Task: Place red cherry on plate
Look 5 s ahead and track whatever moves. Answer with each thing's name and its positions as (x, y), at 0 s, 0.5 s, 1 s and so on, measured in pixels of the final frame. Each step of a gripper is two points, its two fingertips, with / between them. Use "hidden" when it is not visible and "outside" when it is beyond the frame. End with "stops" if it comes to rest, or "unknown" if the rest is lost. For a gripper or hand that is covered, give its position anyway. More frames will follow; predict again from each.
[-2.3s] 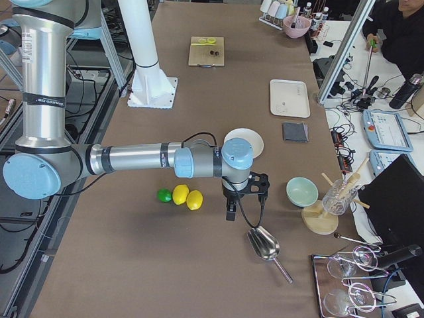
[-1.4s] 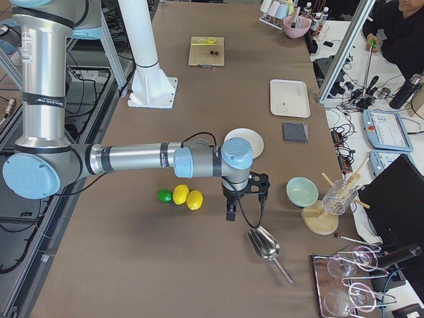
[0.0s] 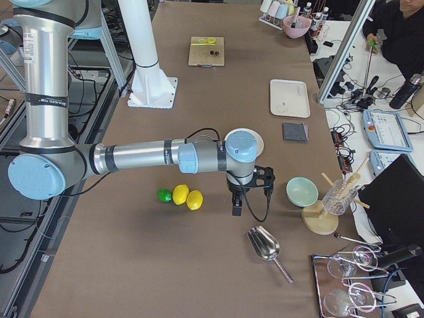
robot's right gripper: (239, 189)/(237, 212) (239, 189)/(238, 212) (239, 189)/(238, 211) (239, 188)/(238, 210) (241, 184)/(240, 206) (250, 165)/(252, 185) (252, 143)/(254, 159) (247, 145)/(250, 161) (243, 152)/(245, 166) (244, 155)/(245, 161) (247, 154)/(247, 156)

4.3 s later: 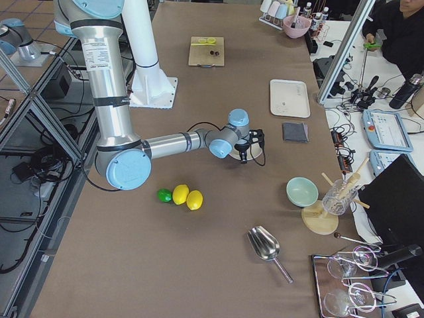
round cream plate: (244, 144) (245, 141) (248, 136) (250, 114) (249, 99) (243, 96) (237, 92) (234, 90) stops
robot's left gripper: outside outside outside outside outside outside outside outside outside (241, 3)/(240, 7) (231, 18)/(230, 22)
robot's right gripper: (243, 153)/(244, 164) (246, 156)/(246, 158) (250, 147)/(250, 148) (254, 120)/(254, 121) (244, 101)/(244, 102) (236, 94)/(236, 95) (235, 97)/(235, 97) (236, 101)/(236, 102) (241, 97)/(241, 105) (255, 102)/(256, 117) (268, 119)/(271, 135)

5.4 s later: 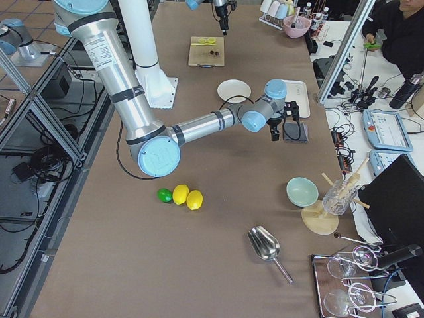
pair of dark red cherries: (215, 53) (215, 53) (215, 53) (215, 53) (215, 53) (215, 53) (218, 52) (221, 51) (226, 66) (230, 81) (231, 85)
robot's left gripper: (225, 30)/(223, 35) (218, 42)/(214, 48) (215, 46)/(211, 51) (214, 48)/(211, 52) (213, 49)/(210, 53) (212, 51)/(211, 53) (212, 51)/(212, 51) (219, 49)/(218, 49) (227, 66)/(226, 66) (224, 83)/(223, 83) (224, 89)/(224, 89)

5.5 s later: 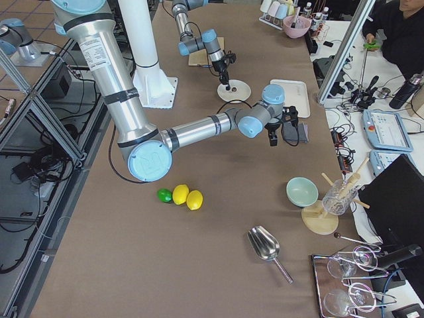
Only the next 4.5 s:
robot's left gripper: (228, 88)/(228, 88) (238, 80)/(237, 84) (255, 57)/(255, 63) (259, 22)/(259, 28) outside/(251, 3) outside stops
robot's right gripper: (269, 128)/(272, 144) (269, 127)/(271, 143) (272, 136)/(275, 153) (271, 165)/(276, 184) (262, 192)/(267, 213) (256, 204)/(259, 227) (258, 202)/(261, 225) (264, 193)/(268, 215) stops

